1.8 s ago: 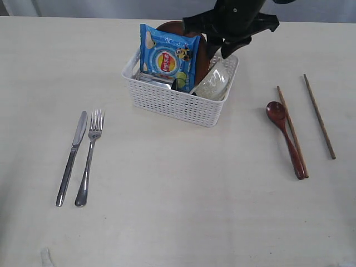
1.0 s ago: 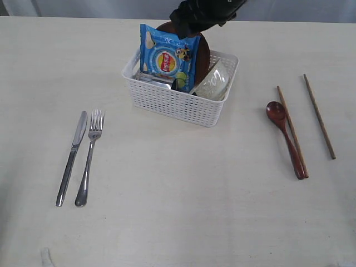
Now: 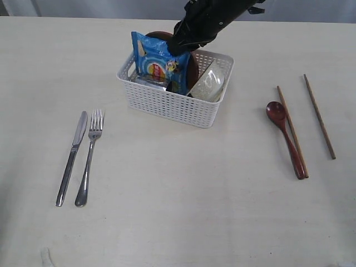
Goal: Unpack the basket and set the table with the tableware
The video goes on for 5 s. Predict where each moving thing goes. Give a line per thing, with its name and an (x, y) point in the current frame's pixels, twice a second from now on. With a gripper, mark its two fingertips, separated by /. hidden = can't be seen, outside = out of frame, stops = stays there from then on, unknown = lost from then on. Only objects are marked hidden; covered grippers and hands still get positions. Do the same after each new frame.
blue chip bag: (160, 65) (162, 53) (222, 44) (271, 38) (276, 43) (280, 48) stops
brown wooden plate: (169, 63) (175, 51) (231, 48) (276, 47) (279, 54) (281, 59) stops
white ceramic bowl: (206, 85) (206, 86) (206, 86) (206, 86) (206, 86) (206, 86) (205, 87) (203, 87) (199, 87) (195, 87) (195, 85)
stainless steel cup: (152, 89) (150, 92) (155, 83) (159, 76) (159, 76) (159, 76) (159, 76) (158, 76) (155, 77) stops
robot's right gripper: (171, 52)/(178, 47) (179, 33)/(185, 29) outside (297, 46)/(299, 52) (296, 46)/(304, 59) (330, 46)/(338, 60) (276, 10)/(284, 24) (202, 51)/(222, 51) (200, 81)/(219, 80) (197, 65)/(216, 62) (205, 80)/(222, 75)

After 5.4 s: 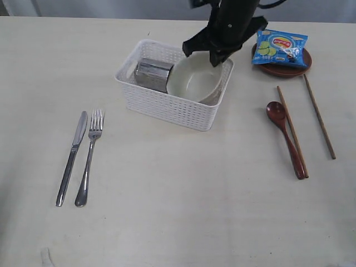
white plastic basket: (174, 85) (174, 85) (174, 85) (174, 85) (174, 85) (174, 85) (174, 85) (176, 83) (202, 69) stops
white ceramic bowl: (195, 78) (192, 28) (161, 114) (164, 158) stops
stainless steel cup: (154, 75) (162, 76) hidden (162, 76) (162, 76) (162, 76) (162, 76) (162, 70) (205, 53) (149, 42) (102, 51)
robot's right gripper: (213, 63)/(215, 62) (215, 8)/(218, 8) (177, 119)/(179, 118) (180, 143)/(194, 142) (178, 91)/(200, 86) (175, 57)/(195, 60) (163, 68)/(181, 73) (162, 65)/(170, 68) (197, 42)/(199, 43) (129, 13)/(131, 12) (76, 50)/(78, 48)

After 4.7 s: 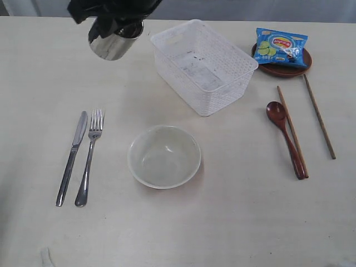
stainless steel cup: (115, 40) (93, 59) (98, 70) (103, 81) (104, 81) (99, 80) stops
robot's right gripper: (99, 32)/(102, 31) (75, 58)/(77, 57) (84, 74)/(86, 73) (86, 82)/(88, 81) (86, 87)/(97, 81) (66, 70)/(83, 60) (66, 5)/(66, 5) outside (291, 30)/(295, 31) (289, 106)/(300, 107) (287, 122)/(299, 121)

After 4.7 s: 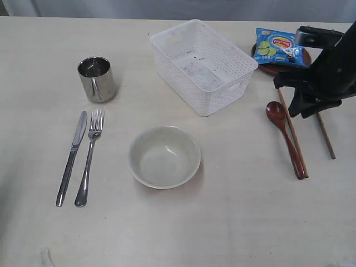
dark red wooden spoon: (286, 137) (286, 136) (286, 134) (286, 133) (187, 138) (187, 172) stops
wooden chopstick: (293, 132) (293, 132) (293, 132) (293, 132) (293, 132) (293, 132) (293, 132) (293, 132) (293, 132) (296, 132) (262, 102)
robot's right gripper: (290, 113)/(302, 114) (289, 121)/(301, 120) (282, 136)/(294, 136) (283, 136)/(287, 136) (186, 146)/(189, 142) (181, 176)/(195, 159) (244, 88)/(264, 76) (286, 111)/(307, 108) (281, 129)/(299, 125) (292, 123)/(295, 122) (221, 64)/(224, 62)

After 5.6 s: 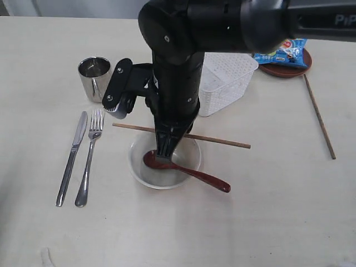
wooden chopstick: (181, 135) (174, 151) (173, 155) stops
wooden chopstick: (319, 116) (319, 116) (319, 116) (319, 116) (319, 116) (319, 116) (326, 106) (337, 88) (318, 75) (256, 69) (201, 108)
robot's right gripper: (175, 136)/(176, 133) (168, 151)/(169, 148) (168, 155)/(169, 152) (167, 157)/(172, 137) (262, 34)/(282, 20) (319, 90)/(339, 91) (310, 114)/(329, 114) (317, 116)/(319, 116) (290, 38)/(293, 37) (244, 67)/(246, 65) (173, 104)/(174, 101)

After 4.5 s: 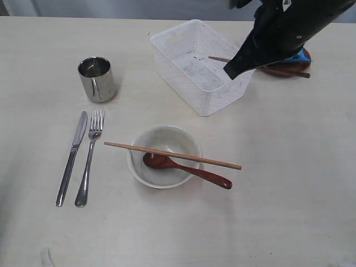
wooden chopstick: (259, 67) (205, 105) (171, 129) (179, 123) (182, 133) (172, 141) (169, 146) (170, 151) (170, 156) (169, 157) (168, 161)
robot's right gripper: (248, 65)/(250, 63) (175, 100)/(176, 98) (161, 128)/(161, 126) (179, 121)/(180, 119) (183, 130)/(184, 128) (172, 134)/(173, 132) (179, 149)/(180, 147) (175, 151)/(176, 149) (174, 155)/(175, 153) (174, 153)/(175, 151) (171, 155)/(175, 144)

